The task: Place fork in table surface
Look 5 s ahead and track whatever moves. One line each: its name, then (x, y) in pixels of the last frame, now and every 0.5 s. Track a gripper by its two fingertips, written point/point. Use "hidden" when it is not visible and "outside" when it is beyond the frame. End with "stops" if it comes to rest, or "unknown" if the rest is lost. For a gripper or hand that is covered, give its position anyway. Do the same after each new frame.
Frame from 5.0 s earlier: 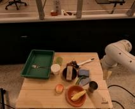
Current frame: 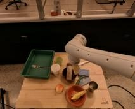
robot's right gripper: (76, 74)/(69, 60) (74, 72)/(68, 59) (73, 71)/(68, 57) (71, 69)/(67, 56) (69, 67)/(65, 54) (67, 65)/(63, 52) (65, 63)/(61, 49) (62, 61)/(58, 48) (59, 59)/(55, 47) (56, 57)/(52, 45) (55, 56)/(51, 44)

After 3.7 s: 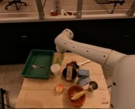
robot's right gripper: (61, 60)/(57, 47) (58, 59)/(54, 46) (56, 57)/(52, 44) (55, 55)/(51, 43) (52, 56)/(48, 44) (48, 59)/(44, 47) (45, 64)/(42, 52) (44, 66)/(41, 54) (43, 68)/(41, 57) (42, 71)/(40, 60) (42, 72)/(41, 62)

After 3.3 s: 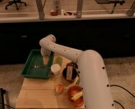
robot's right gripper: (45, 65)/(41, 54) (43, 67)/(41, 56) (42, 70)/(41, 59) (42, 72)/(41, 61) (42, 73)/(41, 62) (41, 71)/(40, 65) (41, 68)/(41, 67) stops

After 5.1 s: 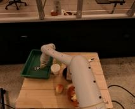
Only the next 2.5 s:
robot's right gripper: (41, 68)/(41, 67) (41, 71)/(41, 65) (41, 73)/(41, 63) (42, 73)/(41, 63) (40, 69)/(38, 59) (39, 67)/(36, 57)

